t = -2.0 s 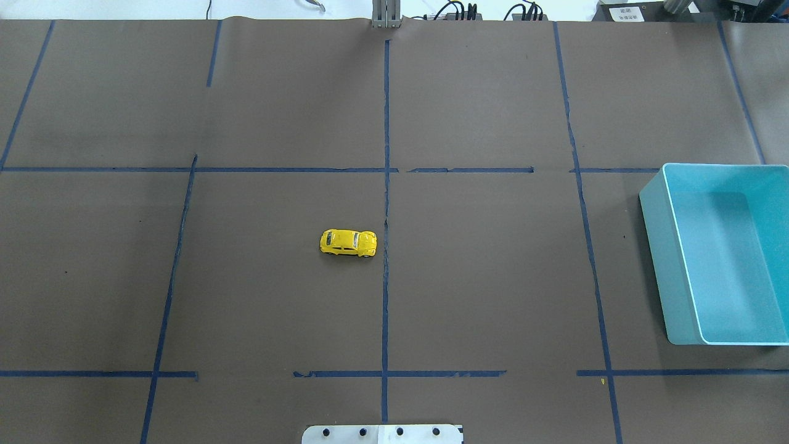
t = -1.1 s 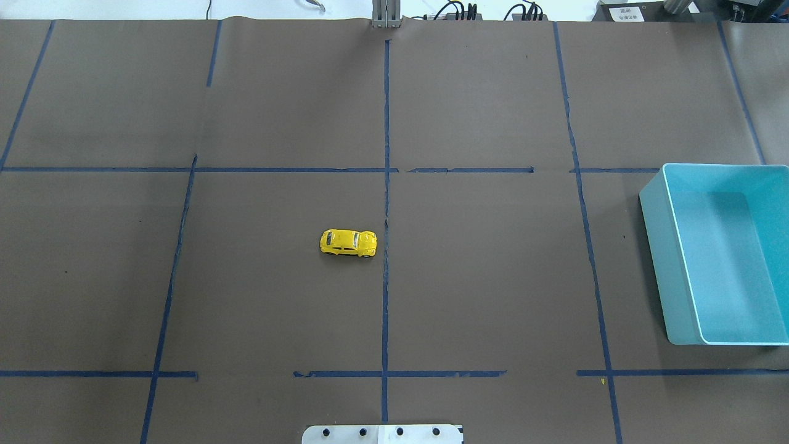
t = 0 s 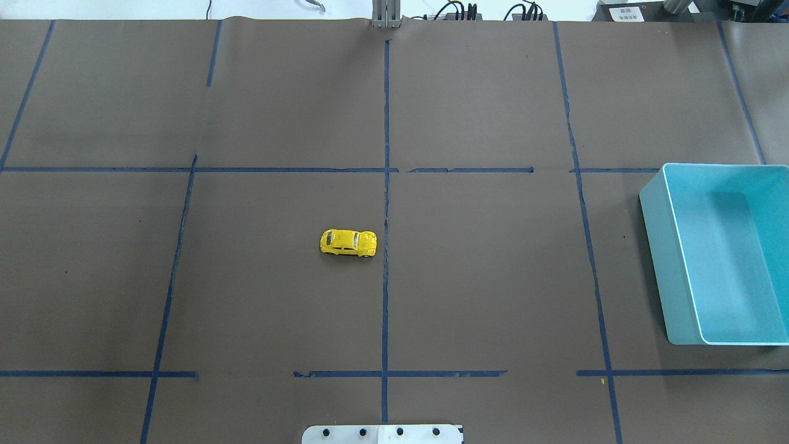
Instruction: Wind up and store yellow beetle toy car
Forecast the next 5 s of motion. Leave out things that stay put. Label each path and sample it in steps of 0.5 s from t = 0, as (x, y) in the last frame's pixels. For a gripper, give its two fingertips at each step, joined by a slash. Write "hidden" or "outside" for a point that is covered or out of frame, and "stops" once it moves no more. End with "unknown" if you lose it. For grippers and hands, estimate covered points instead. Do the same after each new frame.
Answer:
robot's left gripper: outside outside outside (74, 138)/(94, 185) (216, 192)/(210, 245) (311, 213)/(300, 261) (344, 214)/(334, 259) (355, 219)/(346, 263) (356, 228)/(346, 271) (359, 226)/(351, 268) (359, 232)/(353, 261)

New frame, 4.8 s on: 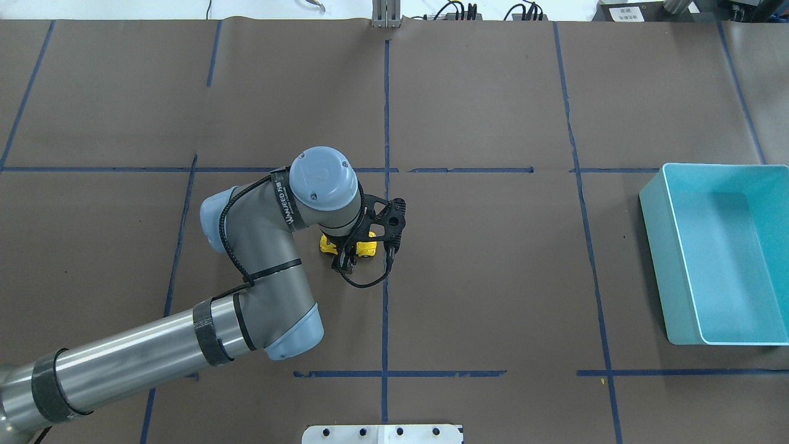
yellow beetle toy car: (349, 244) (348, 239) (348, 234) (352, 236) (361, 248) (361, 250) (356, 250) (349, 249) (339, 248) (328, 247) (311, 248)
robot's left gripper: (359, 228)/(352, 265) (358, 236)/(354, 257) (358, 225)/(353, 246) (363, 226)/(359, 247) (371, 242)/(365, 264) (368, 240)/(363, 261) (363, 240)/(359, 261) (359, 241)/(355, 262) (349, 237)/(344, 259) (337, 238)/(332, 259) (321, 240)/(317, 261)

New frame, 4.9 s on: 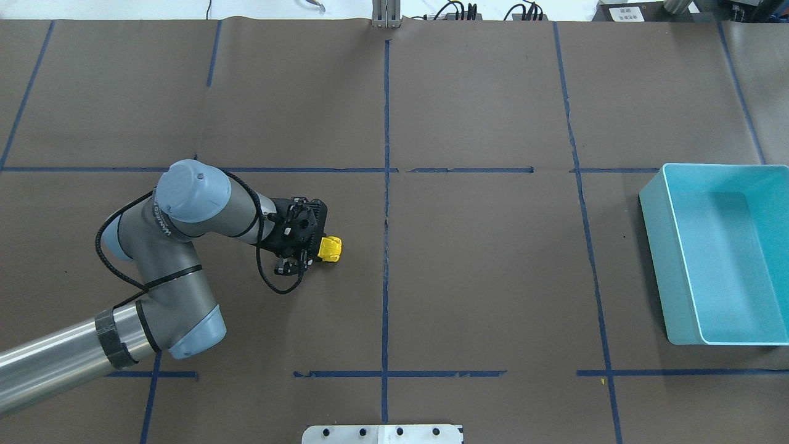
yellow beetle toy car: (314, 248) (295, 247) (289, 247) (325, 248) (496, 256) (624, 262) stops
robot's left gripper: (324, 239)/(319, 261) (305, 238)/(301, 259) (280, 236)/(274, 258) (265, 216)/(255, 260) (251, 199)/(242, 243) (188, 147)/(190, 191) (113, 127)/(129, 167) outside/(38, 117) outside outside outside

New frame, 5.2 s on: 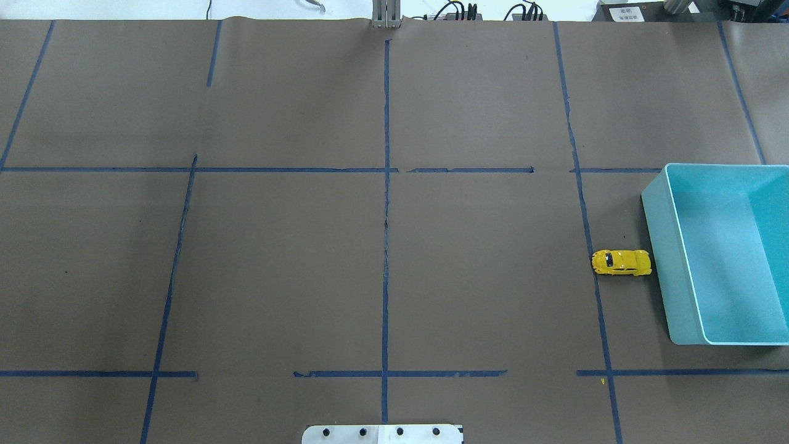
yellow beetle toy car: (621, 263) (621, 263) (621, 263) (621, 263) (621, 263) (621, 264) (620, 265) (646, 260) (672, 254) (712, 258) (748, 264)
robot's right gripper: outside (732, 204)/(736, 161) (680, 234)/(678, 187) (645, 257)/(645, 213) (622, 280)/(622, 237) (613, 287)/(612, 244) (607, 277)/(607, 255) (604, 273)/(604, 251) (657, 267)/(654, 242) (733, 277)/(727, 252) (738, 279)/(734, 256)

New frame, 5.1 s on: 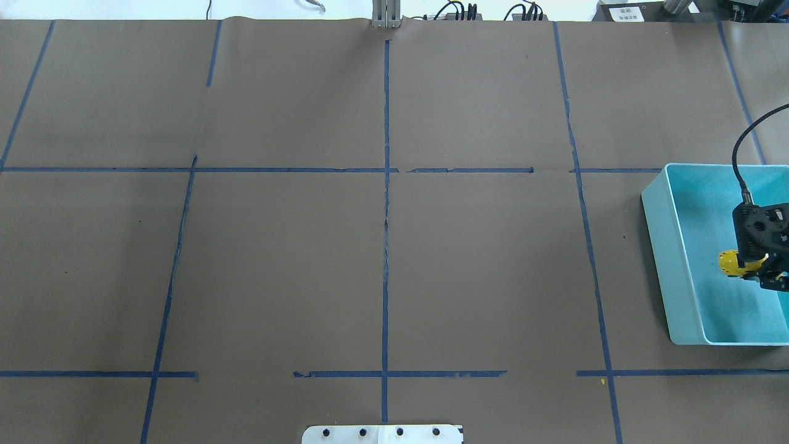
yellow beetle toy car: (748, 264) (742, 262) (729, 262) (713, 266) stops
robot's right gripper: (738, 279)/(733, 256) (731, 278)/(728, 256) (711, 277)/(708, 255) (700, 282)/(698, 259) (701, 290)/(697, 254) (720, 285)/(717, 242) outside outside outside outside outside

